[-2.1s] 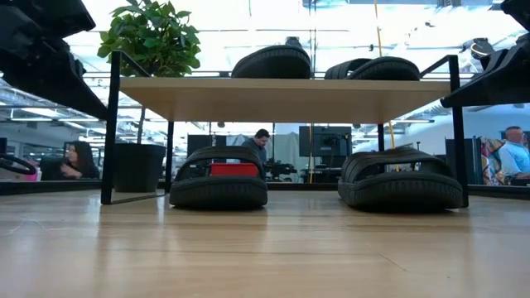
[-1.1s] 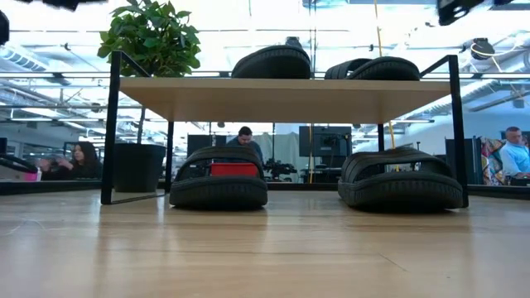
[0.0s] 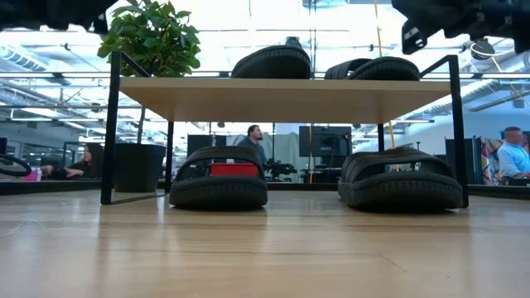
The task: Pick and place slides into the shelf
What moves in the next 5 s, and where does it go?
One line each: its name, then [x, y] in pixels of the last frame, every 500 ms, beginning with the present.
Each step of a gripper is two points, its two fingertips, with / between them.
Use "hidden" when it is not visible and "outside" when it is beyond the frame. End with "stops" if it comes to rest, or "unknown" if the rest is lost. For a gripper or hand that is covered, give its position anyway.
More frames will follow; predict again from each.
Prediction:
robot's left gripper: outside [109, 29]/[109, 29] [110, 45]/[110, 45] [107, 60]/[107, 60] stops
robot's right gripper: [395, 7]/[395, 7] [416, 16]/[416, 16] [413, 28]/[413, 28] [411, 40]/[411, 40] stops

